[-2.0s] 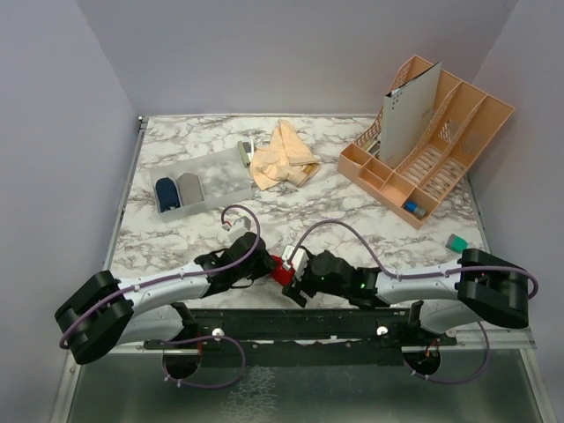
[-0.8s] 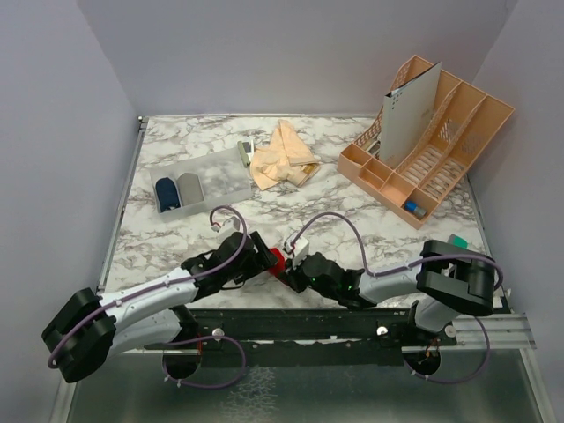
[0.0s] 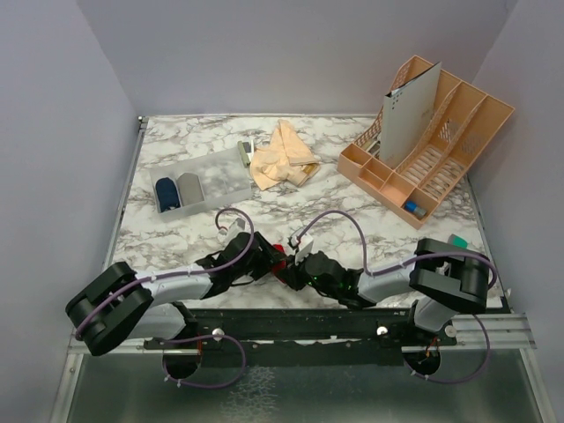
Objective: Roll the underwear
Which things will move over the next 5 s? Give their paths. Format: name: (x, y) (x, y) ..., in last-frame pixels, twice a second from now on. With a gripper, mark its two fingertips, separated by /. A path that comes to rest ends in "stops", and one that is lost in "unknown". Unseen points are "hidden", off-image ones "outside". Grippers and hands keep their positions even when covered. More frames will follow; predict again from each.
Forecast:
red rolled underwear: (280, 263) (285, 257) (263, 213) (230, 168) (215, 173) (213, 177) (214, 177) (215, 177) stops
robot's left gripper: (274, 266)/(285, 257) (285, 257)/(293, 253) (263, 229)/(270, 226) (226, 163)/(232, 160) (210, 171)/(216, 166) (205, 174)/(211, 169) (209, 174)/(216, 169) (210, 176)/(218, 172) (208, 178)/(216, 174) (209, 180)/(222, 174) (205, 180)/(227, 172)
robot's right gripper: (277, 272)/(279, 270) (280, 274)/(290, 264) (297, 273)/(317, 258) (306, 275)/(327, 263) stops

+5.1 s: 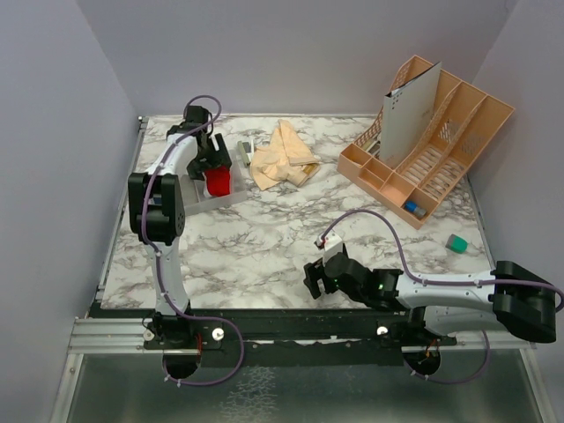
red rolled underwear: (218, 181) (217, 180) (217, 179) (217, 179) (218, 176) (220, 173) (224, 170) (228, 167) (229, 168) (229, 170) (232, 179)
clear plastic divided tray: (197, 184) (197, 184) (196, 184) (197, 184) (203, 182) (209, 179) (212, 179) (215, 178) (216, 180) (217, 183) (217, 190)
navy rolled underwear: hidden hidden (162, 195) (163, 195) (170, 193) (177, 191) (180, 192) (183, 193) (183, 194) (183, 197) (182, 200)
grey rolled underwear: (186, 189) (185, 189) (185, 189) (185, 189) (192, 187) (199, 185) (203, 184) (207, 183) (207, 185) (206, 188) (206, 194)
robot's left gripper: (204, 178)/(227, 169) (193, 162)/(217, 152) (133, 199)/(154, 178) (137, 205)/(156, 184) (153, 205)/(168, 190) (168, 200)/(177, 193) (172, 203)/(180, 196) (172, 202)/(180, 196) (176, 199)/(179, 197) (175, 200)/(178, 199) (174, 210)/(177, 210)
robot's right gripper: (305, 279)/(326, 266) (298, 266)/(320, 257) (227, 193)/(251, 188) (213, 179)/(236, 173) (212, 185)/(233, 179) (215, 188)/(235, 181) (230, 178)/(247, 173) (228, 174)/(249, 167) (228, 163)/(249, 157) (230, 175)/(251, 168) (235, 180)/(253, 174)

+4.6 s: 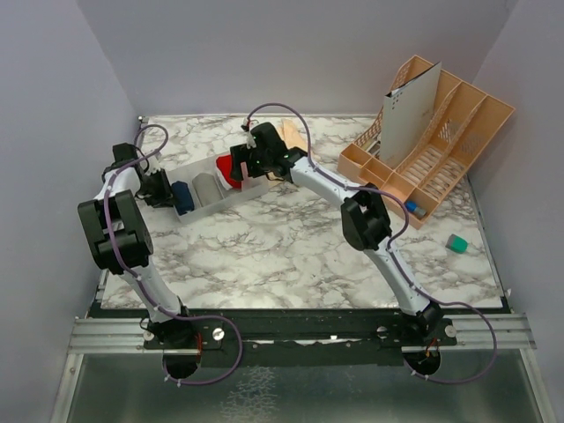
red rolled underwear: (229, 171) (233, 181) (236, 190) (236, 190) (236, 190) (237, 191) (237, 191) (234, 191) (232, 190) (231, 191) (226, 192)
clear plastic divided tray: (217, 183) (218, 193) (219, 201) stops
navy rolled underwear: (182, 197) (181, 202) (181, 205) (181, 205) (181, 205) (181, 207) stops
grey rolled underwear: (206, 189) (206, 197) (206, 204) stops
robot's left gripper: (175, 203)/(178, 202) (173, 210)/(176, 209) (173, 210)/(175, 209) (173, 210)/(175, 210) (173, 211)/(175, 210) (173, 211)/(175, 210) stops
robot's right gripper: (232, 176)/(252, 170) (237, 181)/(254, 176) (242, 190)/(257, 185) (244, 192)/(256, 189) (250, 191)/(252, 191) (249, 195)/(256, 193) (251, 195)/(252, 195) (248, 194)/(249, 193) (244, 193)/(245, 193) (243, 194)/(244, 194) (233, 197)/(233, 197)

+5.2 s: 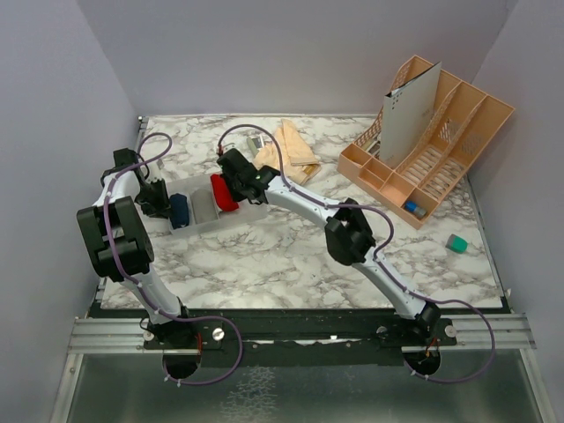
red rolled underwear: (225, 192) (230, 191) (233, 190) (234, 190) (230, 187) (221, 181) (211, 175) (202, 169) (210, 177) (238, 211) (241, 211)
beige underwear: (287, 156) (287, 156) (287, 156) (287, 156) (286, 157) (282, 158) (279, 159) (275, 160) (285, 181) (306, 231) (309, 211)
clear plastic divided tray: (216, 203) (220, 202) (222, 201) (223, 200) (220, 197) (211, 191) (202, 185) (193, 178) (196, 185) (228, 215) (230, 209)
navy rolled underwear: (179, 211) (183, 208) (185, 207) (186, 207) (182, 205) (174, 200) (166, 195) (158, 190) (163, 190) (193, 202) (196, 200)
grey rolled underwear: (203, 206) (208, 205) (211, 203) (211, 203) (207, 200) (198, 194) (189, 189) (180, 183) (186, 187) (212, 211) hidden
robot's left gripper: (172, 215)/(175, 215) (175, 213)/(178, 212) (178, 211)/(180, 210) (179, 211)/(180, 210) (178, 211)/(180, 211) (155, 208)/(157, 206) (133, 196)/(156, 182) (132, 181)/(158, 167) (168, 178)/(194, 169) (204, 189)/(228, 185) (275, 244)/(295, 252)
robot's right gripper: (233, 197)/(233, 197) (242, 193)/(242, 193) (248, 192)/(249, 192) (244, 199)/(257, 196) (238, 180)/(254, 175) (282, 188)/(298, 186) (286, 191)/(301, 189) (279, 182)/(285, 180) (297, 191)/(297, 191) (330, 250)/(330, 250) (330, 196)/(330, 196)

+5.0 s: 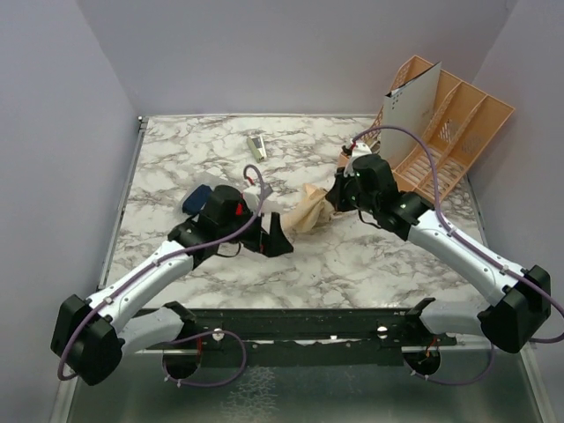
red rolled underwear: (241, 211) (241, 211) (219, 179) hidden (219, 181) stops
beige underwear: (308, 211) (336, 214) (337, 235) (298, 262) (296, 271) (298, 273) (302, 263) (301, 264) (297, 274) (293, 284) (294, 271)
clear plastic divided tray: (230, 209) (230, 209) (208, 180) stops
navy rolled underwear: (196, 200) (196, 200) (177, 173) stops
grey rolled underwear: hidden (215, 210) (194, 182) stops
robot's left gripper: (272, 238)/(292, 247) (280, 258)/(305, 264) (254, 204)/(280, 202) (248, 175)/(275, 175) (248, 212)/(273, 213) (264, 250)/(284, 253) (275, 264)/(281, 264) (281, 217)/(281, 217) (271, 283)/(278, 283) (252, 268)/(277, 266) (256, 268)/(275, 261)
robot's right gripper: (329, 195)/(329, 195) (354, 196)/(354, 196) (341, 215)/(341, 215) (309, 240)/(309, 240) (320, 254)/(340, 248) (336, 264)/(356, 269) (329, 249)/(329, 249) (330, 222)/(332, 220) (334, 230)/(356, 226) (323, 249)/(345, 253) (323, 261)/(333, 264)

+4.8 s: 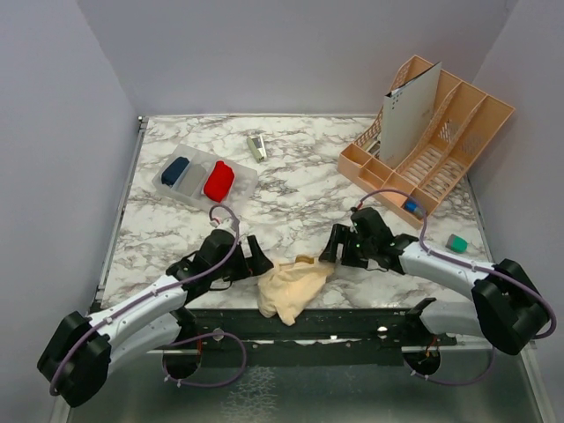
beige underwear: (293, 285) (295, 256) (297, 227) (300, 235) (307, 254) (310, 262) (310, 262) (310, 263) (310, 263) (296, 258) (287, 254)
robot's left gripper: (248, 270)/(272, 264) (267, 272)/(275, 269) (269, 215)/(269, 215) (244, 220)/(244, 220) (246, 274)/(267, 266) (252, 258)/(276, 252) (287, 210)/(309, 215) (285, 224)/(303, 230) (295, 225)/(295, 225) (246, 224)/(246, 224) (247, 230)/(247, 230)
robot's right gripper: (321, 258)/(341, 263) (325, 258)/(325, 258) (333, 219)/(333, 219) (359, 213)/(359, 213) (335, 225)/(336, 225) (343, 233)/(345, 233) (346, 233)/(367, 234) (349, 233)/(369, 237) (343, 235)/(362, 238) (333, 227)/(351, 229) (326, 216)/(341, 216)

